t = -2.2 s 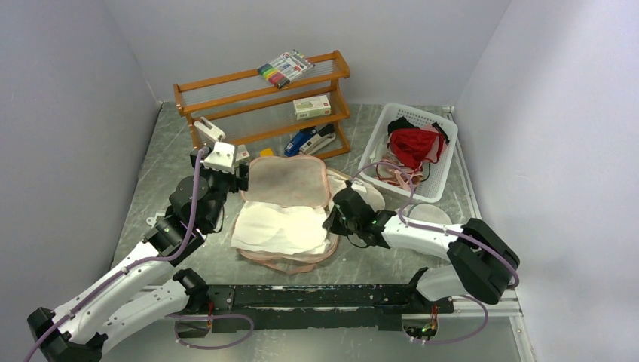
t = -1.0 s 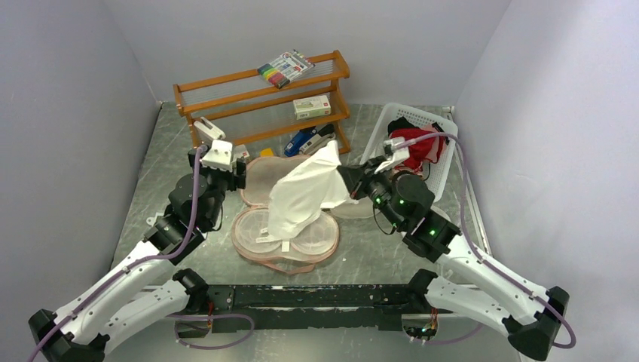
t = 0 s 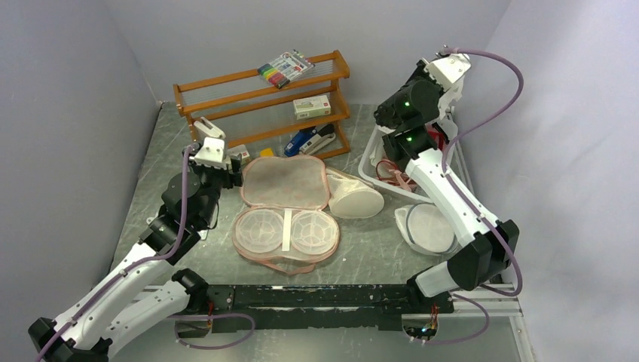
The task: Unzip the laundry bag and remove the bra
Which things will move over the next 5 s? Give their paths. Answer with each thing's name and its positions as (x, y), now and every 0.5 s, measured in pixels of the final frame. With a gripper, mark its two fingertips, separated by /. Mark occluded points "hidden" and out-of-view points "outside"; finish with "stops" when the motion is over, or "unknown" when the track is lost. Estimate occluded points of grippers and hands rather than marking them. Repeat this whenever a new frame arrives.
white bra: (441, 104) (444, 117) (438, 129) (426, 139) (421, 147) (418, 151) stops
robot's left gripper: (212, 148)/(240, 153) (214, 147)/(241, 153) (214, 147)/(241, 153) (214, 147)/(241, 153) (215, 147)/(242, 153) (217, 148)/(243, 153) (218, 148)/(244, 154) (222, 149)/(248, 155) (224, 149)/(249, 155) (230, 152)/(253, 159) (233, 153)/(256, 161)
robot's right gripper: (445, 72)/(446, 74) (475, 90)/(476, 92) (440, 93)/(441, 94) (436, 97)/(437, 98) (434, 142)/(434, 143) (411, 161)/(411, 162) (401, 149)/(414, 159) (370, 131)/(397, 137) (290, 172)/(315, 163) (303, 164)/(326, 158) (306, 169)/(322, 166)

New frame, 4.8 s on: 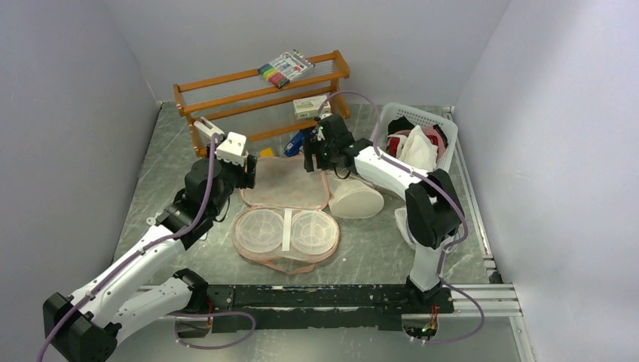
pink patterned mesh laundry bag: (286, 214) (286, 214) (286, 213) (286, 213) (286, 220) (286, 224) (286, 225) (286, 229) (286, 235) (284, 239) (284, 244)
robot's left gripper: (232, 153)/(255, 160) (234, 153)/(257, 161) (234, 153)/(257, 161) (235, 153)/(258, 161) (281, 159)/(297, 182) (285, 173)/(294, 200) (287, 180)/(289, 187) (291, 198)/(291, 198) (292, 221)/(292, 221) (292, 251)/(292, 251) (297, 270)/(297, 270)
robot's right gripper: (305, 167)/(325, 163) (306, 168)/(319, 166) (307, 162)/(312, 162) (307, 164)/(308, 164) (307, 177)/(308, 176) (307, 185)/(308, 184) (308, 184)/(309, 183) (308, 185)/(310, 181) (324, 170)/(348, 156) (352, 155)/(382, 152) (355, 154)/(385, 151)

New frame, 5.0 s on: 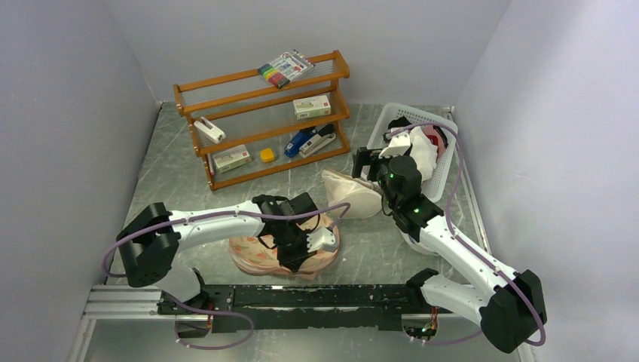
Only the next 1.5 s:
robot's left gripper: (297, 271)/(297, 271) (295, 269)/(296, 271) (299, 225)/(302, 252) (273, 141)/(297, 162)

